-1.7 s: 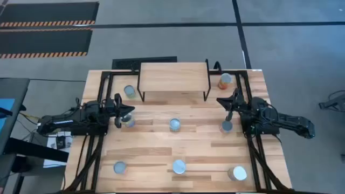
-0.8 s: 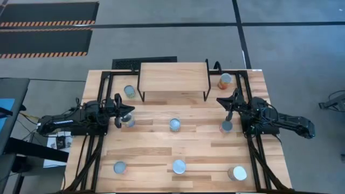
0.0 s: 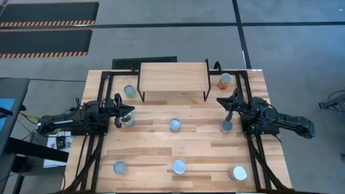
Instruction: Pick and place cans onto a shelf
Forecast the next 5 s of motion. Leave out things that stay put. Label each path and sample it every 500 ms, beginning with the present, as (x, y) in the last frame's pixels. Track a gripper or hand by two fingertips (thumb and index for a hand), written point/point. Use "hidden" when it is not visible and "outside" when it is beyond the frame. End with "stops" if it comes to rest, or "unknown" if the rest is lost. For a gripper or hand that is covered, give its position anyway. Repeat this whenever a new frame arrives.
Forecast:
small can with red and white label: (175, 125) (175, 125) (175, 125) (175, 125) (175, 125) (175, 125) (175, 125) (175, 125) (175, 124) (180, 105) (188, 81)
robot's right gripper: (217, 99)/(217, 98) (217, 99)/(217, 98) (218, 97)/(218, 96) (224, 98)/(224, 98) (212, 105)/(212, 104) (188, 115)/(188, 115) (177, 127)/(177, 125) (176, 132)/(175, 126) (175, 129)/(175, 128) (179, 111)/(179, 111) (188, 70)/(189, 69)

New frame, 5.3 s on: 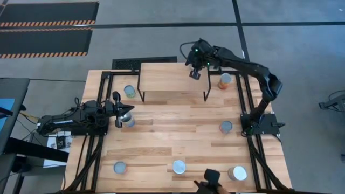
robot's left gripper: (134, 107)/(134, 107) (134, 107)/(134, 107) (134, 107)/(134, 107) (134, 107)/(134, 107) (134, 107)/(134, 107) (134, 108)/(134, 108) (135, 108)/(135, 108) (135, 110)/(135, 110) (135, 110)/(135, 110) (135, 111)/(135, 111) (138, 117)/(138, 117)
robot's right gripper: (191, 64)/(192, 64) (191, 66)/(191, 65) (192, 64)/(192, 64) (193, 64)/(193, 64) (192, 64)/(192, 64) (193, 65)/(193, 64) (193, 65)/(195, 62) (194, 61)/(194, 61) (191, 76)/(191, 75) (185, 106)/(185, 106) (179, 114)/(179, 114)

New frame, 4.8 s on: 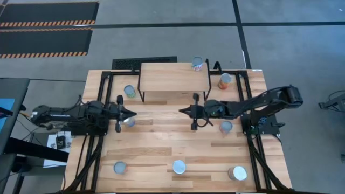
tall can with silver lid: (128, 120) (128, 120) (128, 120) (138, 119) (156, 117) (172, 113) (174, 109) stops
robot's left gripper: (137, 114)/(137, 114) (134, 119)/(134, 119) (129, 118)/(130, 122) (131, 120)/(131, 121) (155, 120)/(155, 120) (170, 115)/(170, 115) (173, 111)/(173, 112) (169, 108)/(168, 110) (151, 113)/(151, 113) (143, 106)/(143, 107) (142, 105)/(142, 105)
robot's right gripper: (179, 111)/(179, 111) (181, 120)/(181, 119) (184, 121)/(184, 121) (184, 121)/(184, 120) (185, 122)/(185, 121) (185, 126)/(185, 126) (186, 127)/(186, 126) (184, 124)/(184, 123) (181, 116)/(181, 114) (181, 112)/(178, 107) (180, 109)/(178, 107)

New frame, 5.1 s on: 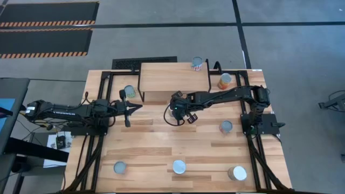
tall can with silver lid: (174, 109) hidden hidden hidden hidden hidden hidden (177, 108) (178, 89) (180, 69) (182, 62)
robot's right gripper: (179, 110)/(178, 108) (178, 110)/(178, 109) (175, 108)/(175, 108) (182, 116)/(181, 112) (183, 117)/(181, 112) (181, 116)/(180, 112) (181, 117)/(179, 112) (181, 113)/(180, 113) (178, 99)/(178, 99) (182, 67)/(182, 67) (184, 63)/(184, 63)

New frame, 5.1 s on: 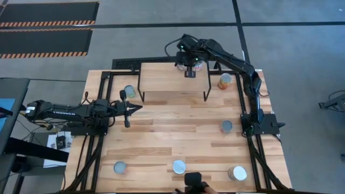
small can with pink label: (226, 127) (226, 127) (226, 127) (226, 127) (226, 127) (226, 127) (226, 127) hidden hidden (225, 127) (200, 124)
robot's right gripper: (185, 63)/(185, 63) (184, 63)/(184, 63) (185, 63)/(185, 63) (182, 62)/(182, 60) (185, 65)/(185, 65) (184, 93)/(184, 93) (193, 122)/(193, 122) (213, 119)/(214, 117) (220, 129)/(225, 123) (225, 129)/(227, 126) (201, 129)/(201, 129)

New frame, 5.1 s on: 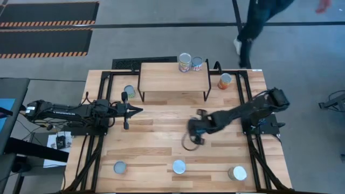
small can with pink label: (194, 124) (169, 114) (169, 113) (169, 113) (169, 113) (169, 113) (167, 110) (164, 91) (165, 70) (169, 67) (171, 65)
hand on the right: (317, 11)/(323, 12) (343, 30)/(344, 41) outside outside outside outside outside outside outside outside outside
robot's left gripper: (143, 109)/(143, 109) (143, 109)/(143, 109) (145, 111)/(145, 111) (156, 121)/(156, 121) (167, 120)/(167, 122) (169, 116)/(168, 120) (167, 116)/(167, 116) (165, 90)/(165, 90) (169, 71)/(169, 71) (172, 68)/(172, 68) (172, 68)/(172, 68)
robot's right gripper: (193, 127)/(193, 127) (170, 118)/(170, 117) (170, 118)/(169, 114) (183, 128)/(183, 127) (191, 129)/(191, 129) stops

